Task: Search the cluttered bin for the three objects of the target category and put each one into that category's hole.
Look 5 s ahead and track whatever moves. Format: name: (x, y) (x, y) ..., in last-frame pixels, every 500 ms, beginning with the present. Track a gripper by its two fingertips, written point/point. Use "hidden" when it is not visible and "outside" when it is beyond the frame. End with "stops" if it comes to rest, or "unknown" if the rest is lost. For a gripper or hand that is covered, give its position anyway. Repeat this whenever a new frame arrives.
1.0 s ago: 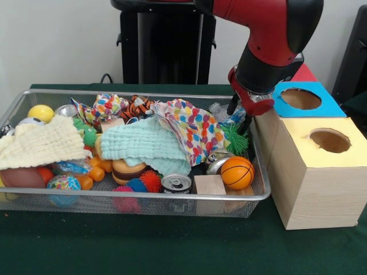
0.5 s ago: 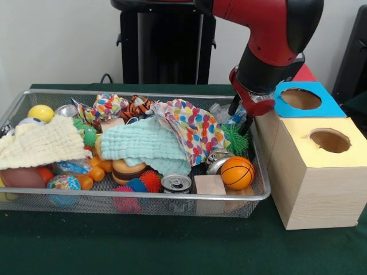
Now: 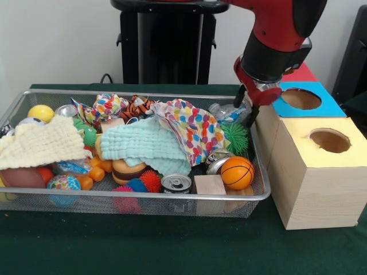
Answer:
crumpled clear plastic bottle: (231, 113) (227, 112) (220, 108) (216, 109) (216, 110) (219, 111) (223, 107) stops
gripper: (243, 122)/(234, 108) (239, 116)/(231, 101) (227, 122)/(220, 107) (222, 125)/(216, 110) (218, 124)/(216, 118) (218, 128)/(218, 128) (222, 107)/(222, 107) (230, 89)/(227, 83) (243, 89)/(233, 74) (243, 96)/(233, 82) (214, 92)/(206, 78)

